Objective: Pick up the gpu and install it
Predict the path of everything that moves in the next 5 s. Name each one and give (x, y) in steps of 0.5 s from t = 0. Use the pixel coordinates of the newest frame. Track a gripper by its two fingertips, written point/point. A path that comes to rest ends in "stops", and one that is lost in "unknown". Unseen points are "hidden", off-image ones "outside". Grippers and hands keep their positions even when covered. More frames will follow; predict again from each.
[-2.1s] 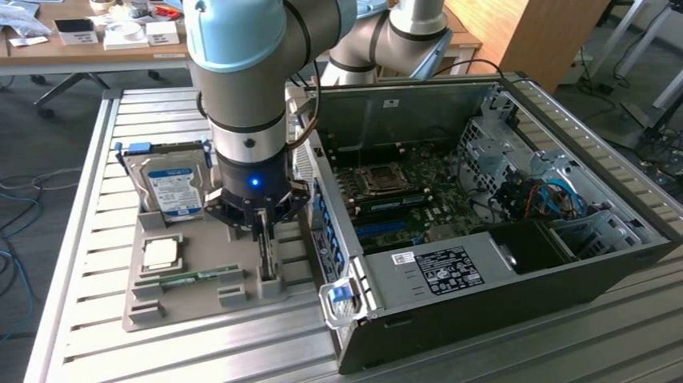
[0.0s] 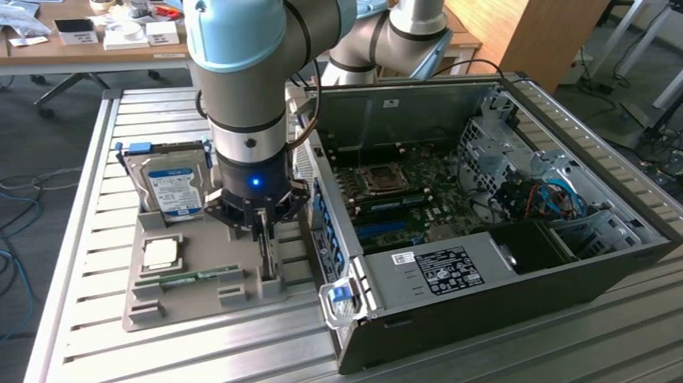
graphics card: (264, 239) (264, 239) (264, 238) (264, 238) (264, 238) (264, 236) (264, 233) (263, 229) (263, 226) (262, 223) (261, 219)
black two-finger gripper: (256, 240)/(272, 238) (256, 240)/(272, 238) (256, 239)/(272, 237) (256, 239)/(272, 237) (256, 239)/(272, 237) (256, 237)/(272, 235) (255, 235)/(272, 232) (255, 231)/(272, 229) (254, 228)/(272, 225) (253, 224)/(271, 222) (253, 220)/(271, 218)

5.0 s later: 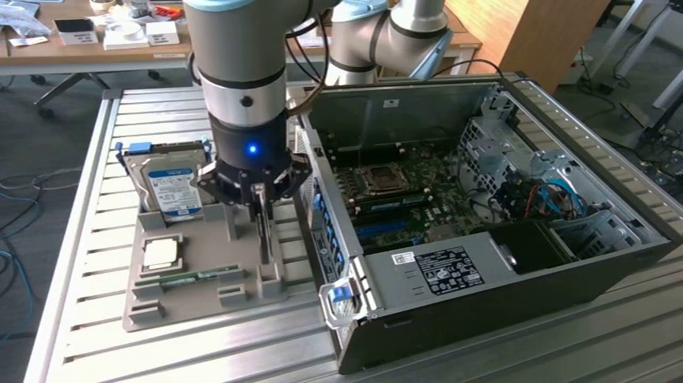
graphics card: (261, 219) (261, 215) (261, 212) (261, 209) (260, 206) (260, 203) (260, 200) (260, 196) (259, 193) stops
black two-finger gripper: (253, 220)/(271, 218) (252, 217)/(271, 215) (252, 214)/(271, 212) (251, 211)/(270, 209) (251, 208)/(270, 205) (251, 204)/(270, 202) (251, 201)/(270, 199) (250, 197)/(269, 195) (250, 194)/(269, 191) stops

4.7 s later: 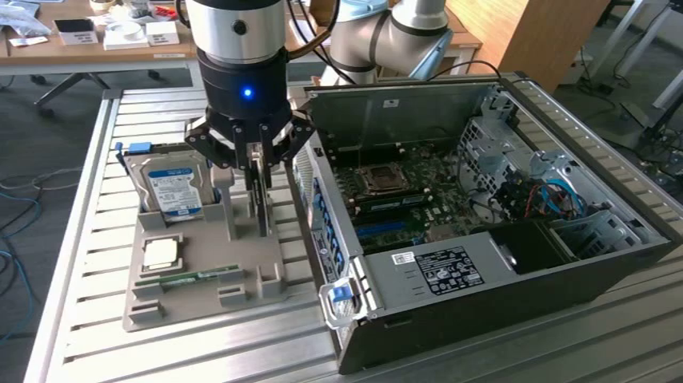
graphics card: (258, 188) (258, 188) (258, 186) (258, 182) (258, 175) (257, 168) (257, 160) (256, 154) (256, 148) (255, 142) (255, 134)
black two-finger gripper: (249, 189)/(269, 187) (249, 189)/(269, 187) (249, 187)/(269, 185) (249, 183)/(269, 181) (248, 176)/(268, 174) (247, 169)/(267, 167) (246, 161)/(267, 159) (246, 155)/(267, 153) (245, 149)/(266, 147) (244, 143)/(266, 141) (243, 135)/(265, 133)

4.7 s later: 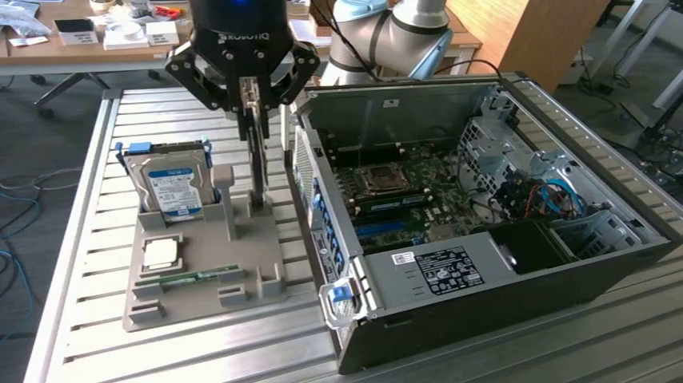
graphics card: (255, 139) (255, 131) (254, 123) (253, 117) (253, 113) (253, 109) (253, 109) (253, 106) (253, 103) (253, 99) (252, 93)
black two-finger gripper: (243, 140)/(266, 138) (242, 132)/(265, 130) (242, 124)/(265, 121) (241, 118)/(265, 116) (241, 114)/(265, 112) (240, 111)/(265, 108) (240, 110)/(265, 108) (240, 107)/(264, 105) (240, 104)/(264, 102) (239, 100)/(264, 98) (239, 94)/(263, 92)

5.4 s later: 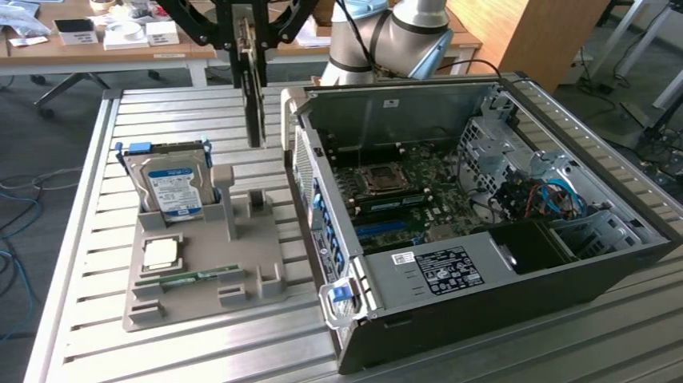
graphics card: (251, 86) (250, 81) (250, 77) (250, 76) (250, 75) (250, 74) (250, 70) (250, 65) (249, 61) stops
black two-finger gripper: (238, 87)/(263, 85) (237, 82)/(263, 80) (237, 78)/(263, 76) (236, 77)/(263, 75) (236, 76)/(263, 74) (236, 75)/(263, 73) (236, 71)/(262, 69) (235, 66)/(261, 64) (235, 62)/(261, 60) stops

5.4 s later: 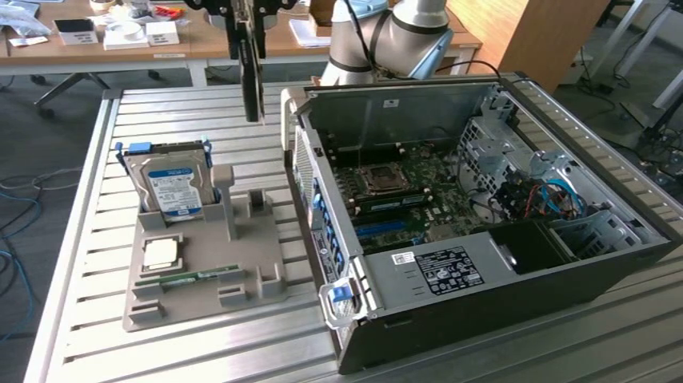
graphics card: (249, 57) (249, 53) (249, 50) (249, 54) (249, 61) (250, 70) (250, 77) (250, 82) (251, 87) (257, 88) (271, 88)
black two-finger gripper: (235, 59)/(261, 56) (234, 54)/(261, 52) (234, 51)/(261, 49) (235, 55)/(261, 53) (235, 62)/(262, 61) (236, 72)/(262, 70) (236, 78)/(263, 77) (237, 83)/(263, 82) (238, 88)/(264, 87) (244, 89)/(269, 88) (258, 89)/(282, 87)

